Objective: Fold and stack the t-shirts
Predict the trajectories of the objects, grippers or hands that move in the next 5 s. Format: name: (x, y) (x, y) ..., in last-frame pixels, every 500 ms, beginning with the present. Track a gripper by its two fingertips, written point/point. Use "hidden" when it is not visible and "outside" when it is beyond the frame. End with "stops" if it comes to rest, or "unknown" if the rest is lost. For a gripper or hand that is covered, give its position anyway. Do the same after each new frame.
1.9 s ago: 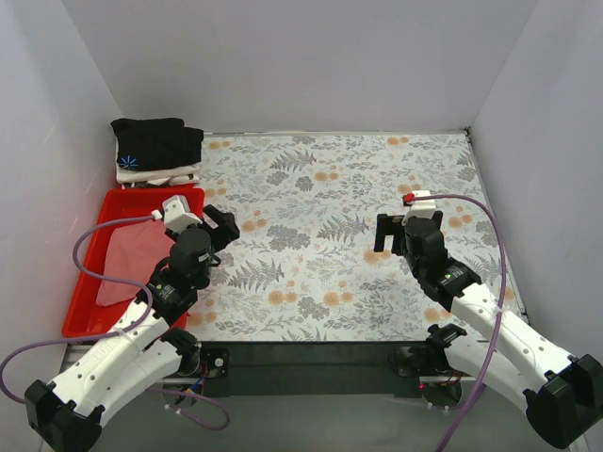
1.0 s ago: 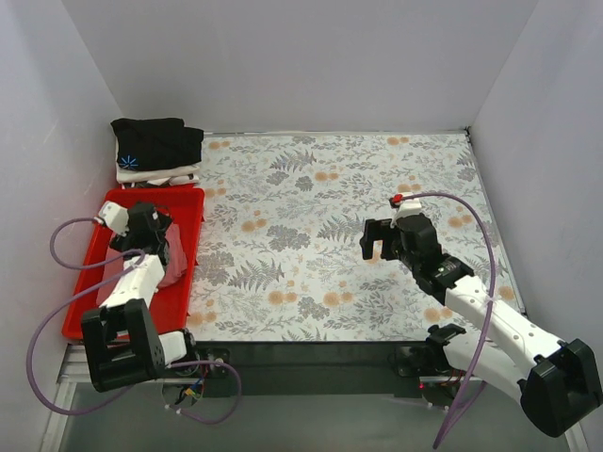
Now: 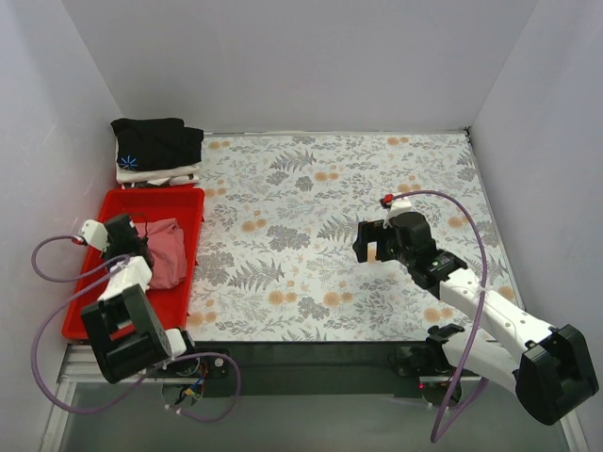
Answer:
pink-red t-shirt: (151, 256) (186, 173) (260, 216) (303, 242) (301, 242) (301, 242) (307, 242) (316, 238) (313, 250) (316, 250) (320, 247)
robot's left gripper: (131, 249)/(132, 245) (175, 160)/(178, 157) (260, 196)/(285, 191) (252, 253)/(281, 248) (252, 278)/(278, 272) (266, 281)/(274, 279) (273, 239)/(276, 238) (265, 175)/(282, 172) (279, 223)/(303, 222) (290, 271)/(309, 273) (293, 275)/(296, 275)
robot's right gripper: (354, 245)/(386, 238) (354, 242)/(387, 236) (371, 210)/(408, 207) (337, 256)/(364, 246) (331, 261)/(355, 253) (337, 259)/(341, 258) (335, 243)/(338, 242) (359, 208)/(365, 207) (347, 244)/(364, 238) (331, 261)/(346, 255) (333, 267)/(337, 265)

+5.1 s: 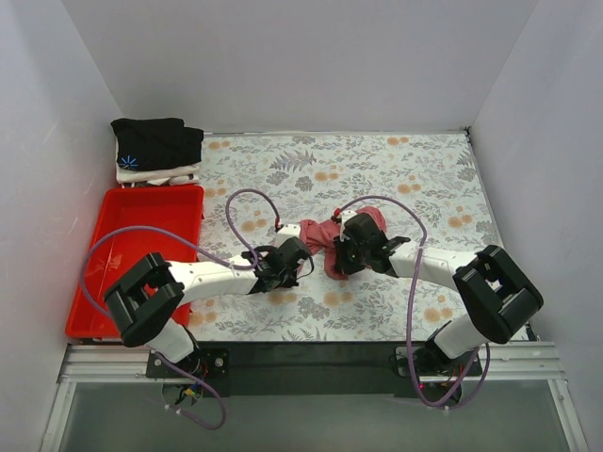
pink-red t-shirt: (321, 247) (318, 243) (317, 234) (308, 243) (305, 243) (304, 240) (303, 237) (304, 236) (302, 232) (293, 219) (286, 209)
robot's left gripper: (287, 275)/(291, 276) (282, 224)/(286, 224) (255, 179)/(259, 179) (228, 223)/(259, 214) (245, 292)/(276, 285) (242, 304)/(271, 295) (249, 299)/(273, 293) (255, 295)/(266, 292) (255, 282)/(259, 281) (259, 172)/(263, 171) (249, 132)/(254, 132)
robot's right gripper: (335, 268)/(337, 267) (349, 248)/(351, 248) (376, 229)/(378, 229) (360, 254)/(362, 253) (356, 256)/(360, 254) (357, 260)/(361, 259) (358, 262)/(363, 260) (358, 262)/(363, 260) (351, 269)/(358, 266) (345, 272)/(362, 266) (332, 255)/(349, 249)

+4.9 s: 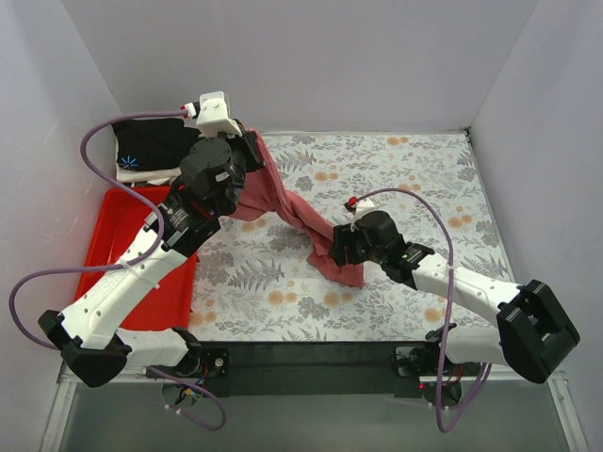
pink-red t-shirt: (286, 209) (286, 208) (287, 207) (290, 206) (314, 189) (367, 184) (348, 209) (341, 213) stops
robot's left gripper: (249, 132)/(254, 132) (250, 134)/(255, 134) (247, 136)/(251, 135) (237, 133)/(242, 132) (236, 82)/(241, 81) (244, 106)/(249, 106) (246, 176)/(250, 176) (233, 178)/(237, 177) stops
robot's right gripper: (329, 252)/(346, 246) (311, 257)/(326, 249) (321, 248)/(324, 246) (334, 225)/(336, 224) (385, 160)/(389, 159) (452, 94)/(457, 94) (386, 125)/(405, 118) (348, 217)/(375, 206) (335, 257)/(355, 248) (338, 255)/(345, 252) (341, 257)/(343, 256)

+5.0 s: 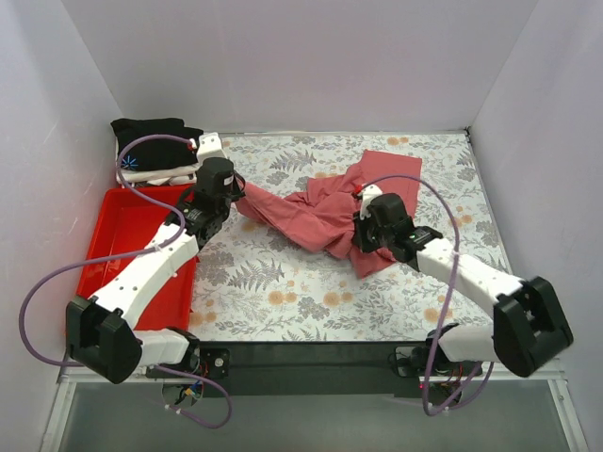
pink-red t-shirt: (342, 211) (339, 193) (353, 175) (375, 218) (337, 220) (368, 114) (366, 157) (360, 193) stops
robot's left gripper: (229, 180)/(232, 179) (223, 157)/(227, 155) (221, 127)/(225, 127) (193, 102)/(197, 103) (264, 109)/(268, 109) (236, 56)/(240, 55) (243, 179)/(248, 178) (228, 198)/(255, 189) (285, 205)/(311, 201) (304, 208)/(330, 206) (296, 209)/(322, 206)
robot's right gripper: (353, 239)/(355, 238) (407, 167)/(411, 167) (517, 104)/(523, 103) (597, 98)/outside (411, 81)/(415, 79) (450, 22)/(455, 20) (411, 177)/(415, 175) (394, 214)/(413, 210) (391, 241)/(412, 239) (393, 261)/(409, 260) (370, 266)/(382, 264)

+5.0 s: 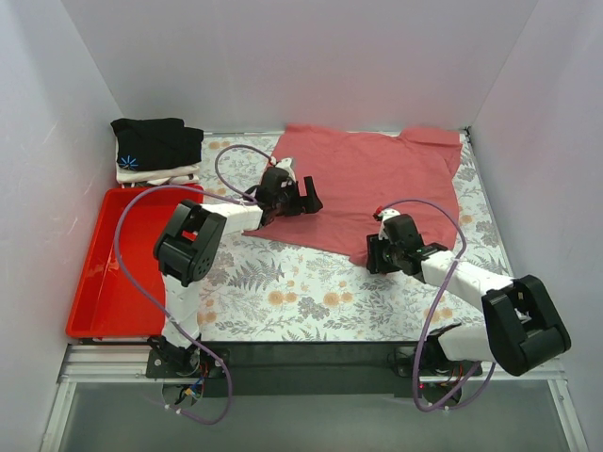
pink-red t-shirt: (358, 193) (357, 195) (356, 196) (356, 197) (356, 197) (356, 197) (354, 199) (351, 205) (346, 208) stops
robot's left gripper: (296, 209)/(321, 205) (289, 209)/(314, 205) (280, 210)/(305, 205) (280, 210)/(305, 205) (280, 210)/(305, 205) (280, 210)/(305, 205) (278, 211)/(303, 206) (275, 212)/(300, 206) (268, 212)/(293, 206) (262, 215)/(287, 208) (262, 215)/(286, 208)
robot's right gripper: (367, 266)/(379, 264) (344, 266)/(356, 261) (361, 274)/(375, 271) (362, 280)/(372, 278) (363, 275)/(366, 274) (374, 275)/(376, 275) (370, 286)/(373, 285) (363, 304)/(382, 293) (398, 225)/(425, 227) (421, 223)/(443, 230) (409, 230)/(428, 235)

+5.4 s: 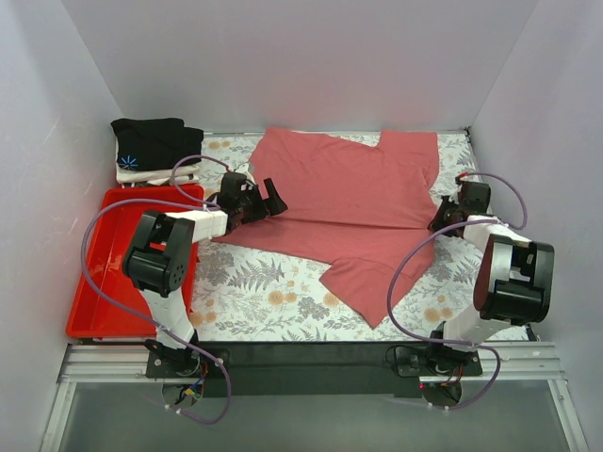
robot's left gripper: (261, 215)/(285, 207) (259, 214)/(283, 206) (256, 214)/(280, 205) (254, 214)/(278, 206) (253, 218)/(277, 209) (255, 219)/(279, 210) (255, 219)/(279, 210) (257, 220)/(281, 212) (279, 228)/(304, 221) (274, 229)/(301, 222) (225, 252)/(253, 234)
robot's right gripper: (430, 226)/(433, 227) (452, 216)/(468, 222) (423, 224)/(437, 229) (410, 224)/(423, 227) (429, 232)/(444, 236) (420, 224)/(436, 227) (407, 236)/(423, 238) (418, 233)/(436, 235) (430, 220)/(448, 223) (431, 222)/(450, 225) (425, 216)/(445, 219)

